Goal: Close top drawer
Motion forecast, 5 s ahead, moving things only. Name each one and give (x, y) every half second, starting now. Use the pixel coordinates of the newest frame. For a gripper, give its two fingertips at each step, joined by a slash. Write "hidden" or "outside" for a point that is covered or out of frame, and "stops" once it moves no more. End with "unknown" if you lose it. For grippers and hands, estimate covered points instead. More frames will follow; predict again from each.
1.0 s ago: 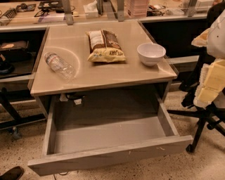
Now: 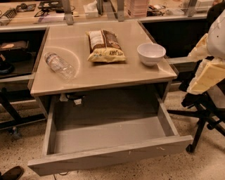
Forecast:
grey wooden drawer: (109, 127) (109, 127) (109, 127) (109, 127) (109, 127) (109, 127) (109, 127) (109, 127) (109, 127) (108, 125) (108, 122)
robot gripper with yellow fingers: (188, 57)/(189, 91) (187, 68)/(188, 79) (190, 77)/(192, 82) (197, 96)/(199, 101) (206, 136)/(207, 142) (199, 141)/(200, 147) (179, 157)/(180, 162) (165, 156)/(166, 161) (155, 154)/(157, 159) (150, 150)/(152, 155) (145, 146)/(146, 150)

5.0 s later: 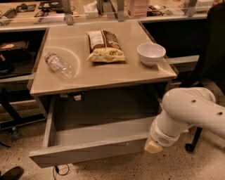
grey wooden drawer: (108, 122) (107, 116) (106, 112) (106, 109) (105, 106) (104, 104) (104, 101) (104, 98) (103, 96) stops
robot gripper with yellow fingers: (145, 146)/(146, 150) (140, 136)/(141, 140) (136, 129)/(137, 133) (133, 125)/(134, 128) (131, 121)/(132, 125) (129, 119)/(130, 123) (130, 114)/(131, 118) (131, 108)/(132, 111) (130, 104)/(132, 107) (132, 105)/(133, 108) (134, 106)/(135, 109)

